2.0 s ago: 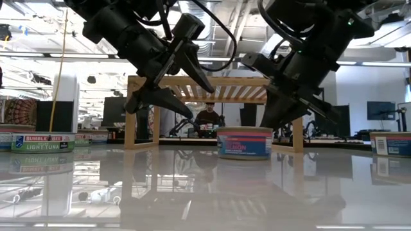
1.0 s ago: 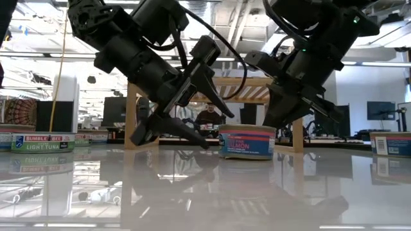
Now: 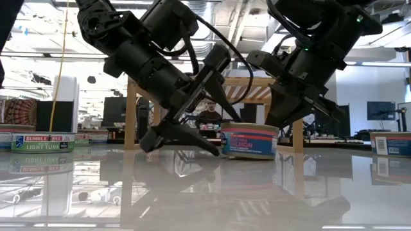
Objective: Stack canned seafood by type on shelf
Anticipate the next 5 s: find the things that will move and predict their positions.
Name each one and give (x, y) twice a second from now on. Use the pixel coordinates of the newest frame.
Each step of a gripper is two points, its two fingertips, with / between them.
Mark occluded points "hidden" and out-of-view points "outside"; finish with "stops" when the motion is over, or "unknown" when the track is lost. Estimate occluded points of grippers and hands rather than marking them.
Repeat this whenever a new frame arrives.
blue and pink salmon can: (249, 141) (252, 137) (253, 137) (254, 136) (255, 135) (256, 130) (260, 120) (257, 58) (244, 14) (243, 47) (253, 67)
robot's left gripper: (221, 153)/(243, 127) (223, 150)/(244, 125) (223, 151)/(243, 126) (231, 148)/(250, 122) (232, 147)/(250, 121) (235, 143)/(250, 122) (240, 132)/(253, 110) (240, 66)/(249, 42) (230, 25)/(239, 6) (232, 61)/(239, 49) (243, 74)/(250, 64)
robot's right gripper: (272, 139)/(273, 139) (278, 142)/(279, 142) (279, 143)/(280, 143) (281, 144)/(282, 144) (274, 140)/(275, 140) (276, 131)/(279, 132) (307, 77)/(309, 80) (365, 67)/(366, 69) (361, 84)/(362, 85) (334, 86)/(335, 87) (319, 90)/(320, 91)

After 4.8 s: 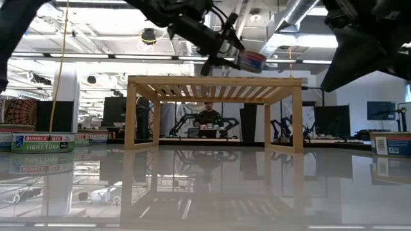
blue and pink salmon can: (250, 62) (257, 75) (252, 77) (253, 81) stops
robot's left gripper: (242, 66)/(248, 55) (245, 79)/(254, 68) (242, 79)/(252, 68) (239, 81)/(249, 71) (240, 79)/(250, 69) (231, 64)/(242, 55) (222, 52)/(235, 42) (185, 51)/(200, 34) (136, 67)/(148, 51) (128, 52)/(134, 36) (123, 56)/(129, 42)
robot's right gripper: (324, 89)/(325, 90) (316, 92)/(317, 92) (316, 92)/(317, 93) (315, 92)/(316, 93) (315, 92)/(317, 93) (320, 90)/(321, 91) (330, 84)/(331, 85) (340, 75)/(341, 76) (291, 31)/(291, 31) (262, 57)/(263, 57) (247, 80)/(248, 80)

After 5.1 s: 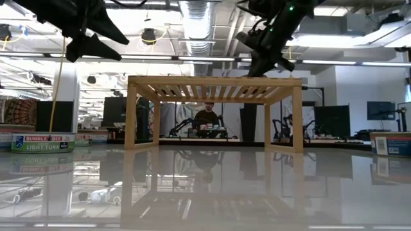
robot's left gripper: (123, 57)/(129, 44) (123, 59)/(130, 46) (122, 60)/(129, 48) (122, 60)/(129, 47) (122, 60)/(129, 47) (122, 61)/(130, 47) (138, 63)/(147, 45) (170, 46)/(184, 20) (196, 37)/(216, 4) (234, 47)/(261, 10) (185, 85)/(216, 55)
robot's right gripper: (247, 81)/(248, 81) (260, 86)/(260, 86) (258, 81)/(258, 81) (263, 82)/(263, 82) (270, 78)/(270, 78) (293, 70)/(293, 70) (331, 77)/(332, 77) (384, 65)/(385, 66) outside outside outside

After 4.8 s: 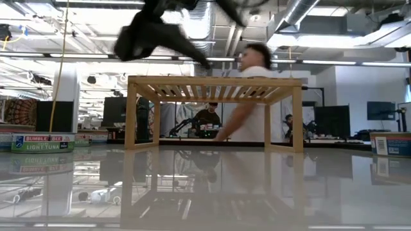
green and white tuna can: hidden hidden (402, 157) (402, 157) (402, 157) (402, 157) (402, 157) (402, 157) (402, 157) (368, 157) (335, 157)
robot's left gripper: (210, 69)/(240, 35) (172, 87)/(202, 59) (185, 84)/(207, 58) (224, 81)/(242, 47) (235, 79)/(255, 43) (298, 97)/(327, 55) (323, 107)/(356, 67) (309, 119)/(343, 85) (255, 139)/(289, 116) (184, 139)/(208, 114) (153, 118)/(174, 84)
robot's right gripper: outside (385, 115)/(386, 115) outside outside outside outside outside outside outside (356, 141)/(357, 141) (321, 88)/(323, 91)

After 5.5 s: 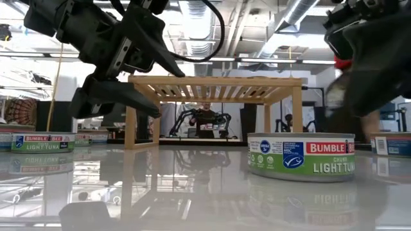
green and white tuna can: (301, 157) (301, 157) (295, 157) (288, 157) (288, 157) (289, 157) (289, 158) (289, 157) (290, 151) (291, 145) (305, 127)
robot's left gripper: (162, 112)/(182, 78) (168, 107)/(187, 73) (170, 107)/(189, 73) (161, 105)/(182, 68) (197, 132)/(226, 91) (215, 145)/(247, 104) (236, 164)/(268, 119) (230, 172)/(264, 126) (237, 166)/(269, 120) (254, 152)/(283, 111) (262, 143)/(279, 120)
robot's right gripper: (348, 109)/(355, 117) (349, 130)/(359, 139) (333, 134)/(342, 142) (319, 143)/(325, 148) (305, 139)/(308, 143) (299, 137)/(301, 138) (307, 151)/(308, 152) (319, 159)/(320, 160) (328, 165)/(329, 165) (328, 165)/(329, 166) (339, 167)/(343, 169)

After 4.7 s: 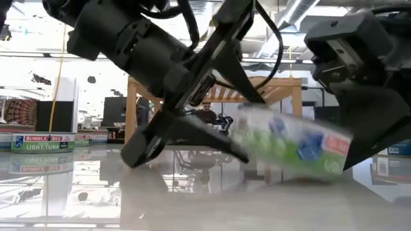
green and white tuna can: (292, 142) (313, 117) (322, 14) (224, 17) (168, 50) (170, 70) stops
robot's left gripper: (253, 154)/(276, 124) (275, 128)/(291, 102) (286, 38)/(293, 15) (193, 23)/(197, 11) (161, 55)/(164, 47) (163, 71)/(166, 65) (161, 75)/(165, 68) stops
robot's right gripper: (332, 170)/(334, 171) (369, 153)/(372, 156) outside (383, 133)/(384, 135) (266, 119)/(268, 120) (257, 119)/(258, 120) stops

